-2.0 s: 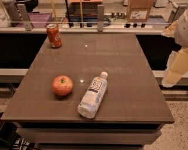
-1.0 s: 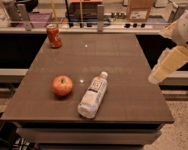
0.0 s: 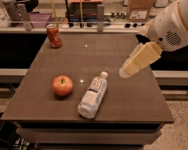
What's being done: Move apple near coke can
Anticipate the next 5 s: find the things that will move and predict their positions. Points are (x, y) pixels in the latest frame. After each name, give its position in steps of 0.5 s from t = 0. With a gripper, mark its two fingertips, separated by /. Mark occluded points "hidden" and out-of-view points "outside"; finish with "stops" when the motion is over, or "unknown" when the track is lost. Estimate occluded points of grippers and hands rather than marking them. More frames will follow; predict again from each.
robot gripper with yellow fingers: (121, 74)/(139, 30) (109, 73)/(130, 35) (102, 71)/(127, 35) (93, 75)/(119, 39) (85, 81)/(111, 45) (78, 87)/(105, 51) (70, 93)/(99, 56) (64, 95)/(93, 59) (60, 96)/(89, 60) (55, 96)/(85, 61) (51, 98)/(80, 63)

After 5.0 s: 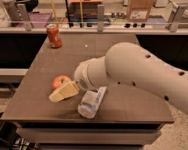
robot gripper with yellow fingers: (51, 98)/(80, 63) (50, 99)/(79, 65) (51, 96)/(75, 68) (54, 90)/(70, 72) (54, 88)/(67, 73) (53, 88)/(66, 73) (53, 88)/(65, 74) (53, 88)/(65, 73) (50, 92)/(69, 70) (46, 98)/(74, 65) (44, 101)/(74, 64)

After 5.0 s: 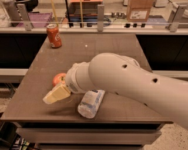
red apple: (62, 83) (62, 83) (61, 84) (59, 85) (58, 85) (59, 84) (61, 78) (62, 69) (63, 58) (62, 48) (61, 41)
robot gripper with yellow fingers: (44, 101)/(74, 64) (46, 97)/(71, 67) (49, 92)/(67, 71) (50, 89)/(63, 73) (49, 90)/(63, 74) (49, 88)/(63, 72) (52, 82)/(65, 66) (54, 73)/(67, 58) (54, 61)/(66, 47) (53, 50)/(65, 37) (52, 41)/(62, 30)

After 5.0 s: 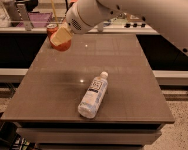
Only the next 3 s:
red apple: (61, 41) (63, 40) (69, 46) (74, 53) (77, 54) (79, 53) (78, 51)
robot gripper with yellow fingers: (52, 41)/(62, 30) (54, 39)/(64, 29) (61, 39)/(67, 33) (66, 41)/(69, 38) (66, 45)/(69, 42) (65, 46)/(70, 41) (61, 49)/(73, 37)

